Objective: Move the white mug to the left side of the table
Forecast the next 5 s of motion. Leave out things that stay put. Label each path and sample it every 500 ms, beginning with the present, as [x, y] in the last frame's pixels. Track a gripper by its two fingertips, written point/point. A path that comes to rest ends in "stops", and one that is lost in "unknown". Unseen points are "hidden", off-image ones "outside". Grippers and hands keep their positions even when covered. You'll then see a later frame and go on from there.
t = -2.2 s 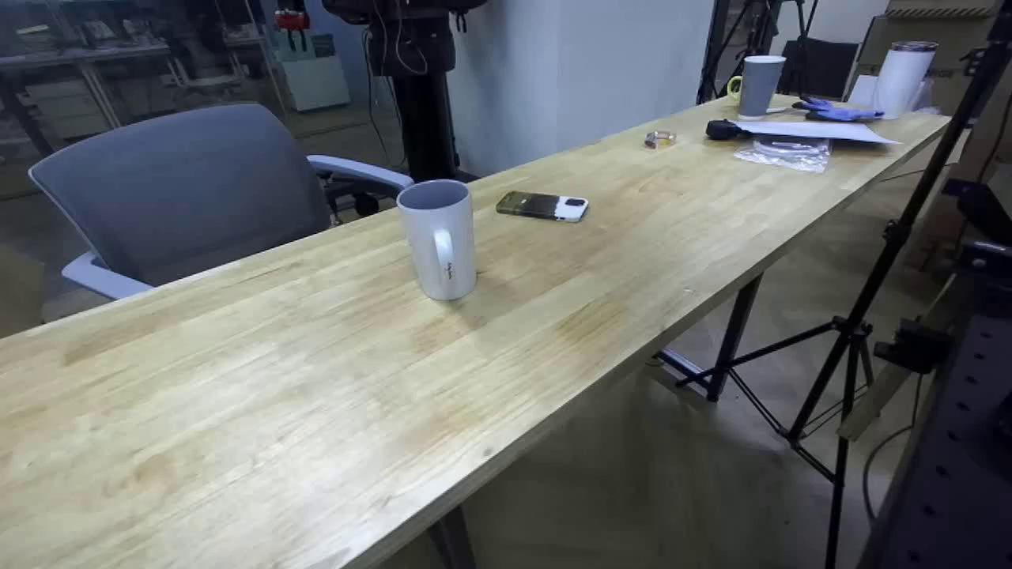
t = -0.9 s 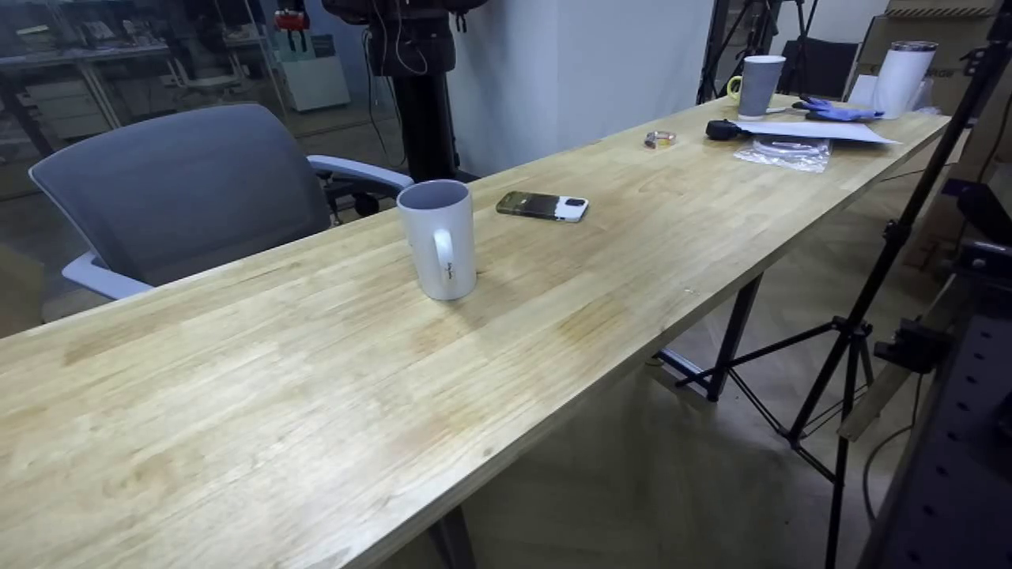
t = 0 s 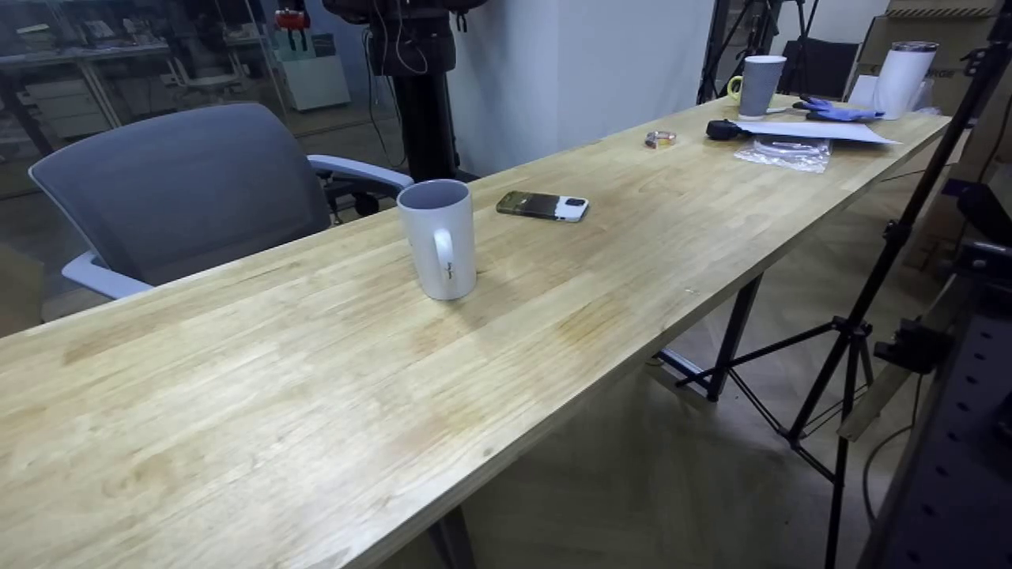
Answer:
black robot gripper: outside outside outside outside [414, 56]/[497, 42] [424, 110]/[504, 90] [425, 165]/[503, 138] [419, 179]/[494, 150] [421, 183]/[490, 154] [429, 194]/[494, 166] [432, 210]/[496, 183]

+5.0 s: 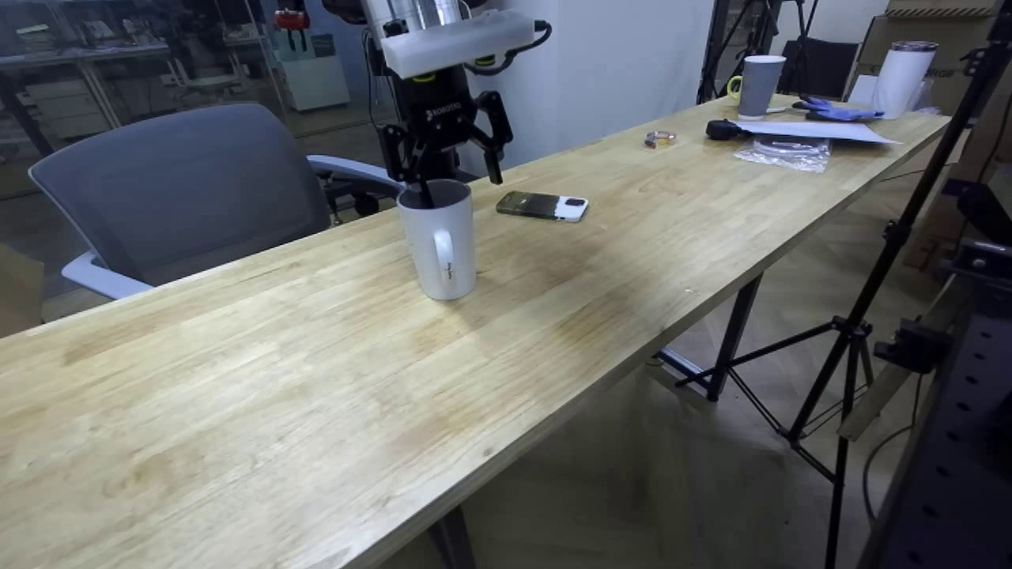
white mug: [440, 240] [440, 240] [436, 240] [433, 239] [432, 237] [438, 231] [435, 223] [408, 214] [381, 205] [347, 213] [308, 234]
black robot gripper: [432, 210]/[496, 183] [426, 216]/[492, 189] [433, 217]/[482, 197] [441, 218]/[471, 206] [450, 216]/[465, 210] [459, 210]/[471, 205] [457, 203]/[469, 198] [429, 193]/[441, 187] [400, 183]/[413, 177] [366, 192]/[380, 185] [329, 213]/[343, 207]

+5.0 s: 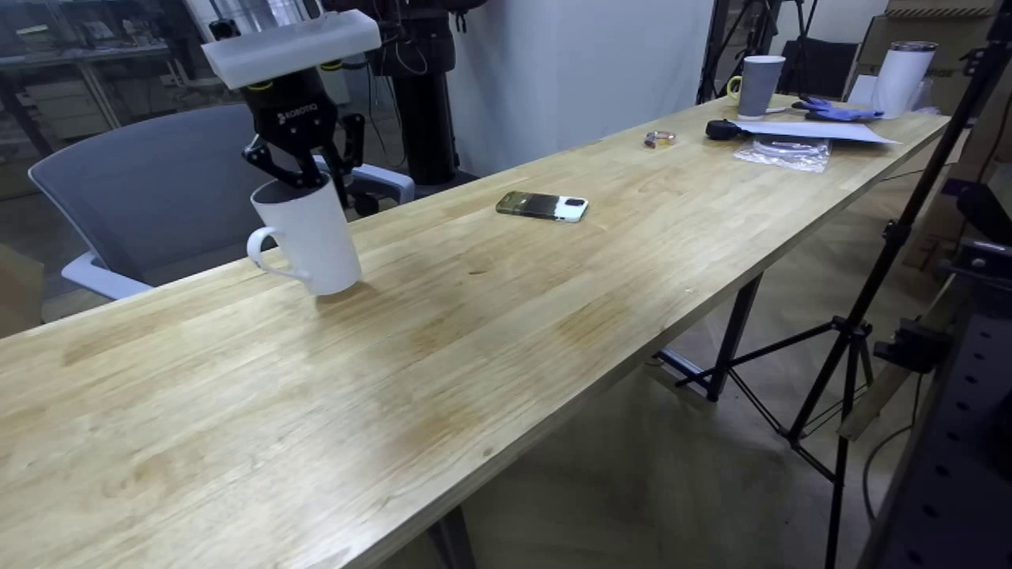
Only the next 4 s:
white mug: [308, 234] [283, 247] [265, 262] [249, 275] [259, 277] stops
black robot gripper: [329, 213]/[343, 207] [308, 228]/[322, 222] [290, 239]/[305, 232] [274, 249]/[290, 242] [278, 258]/[305, 247] [260, 262]/[324, 233] [253, 232]/[322, 202] [246, 203]/[321, 170] [240, 177]/[319, 142]

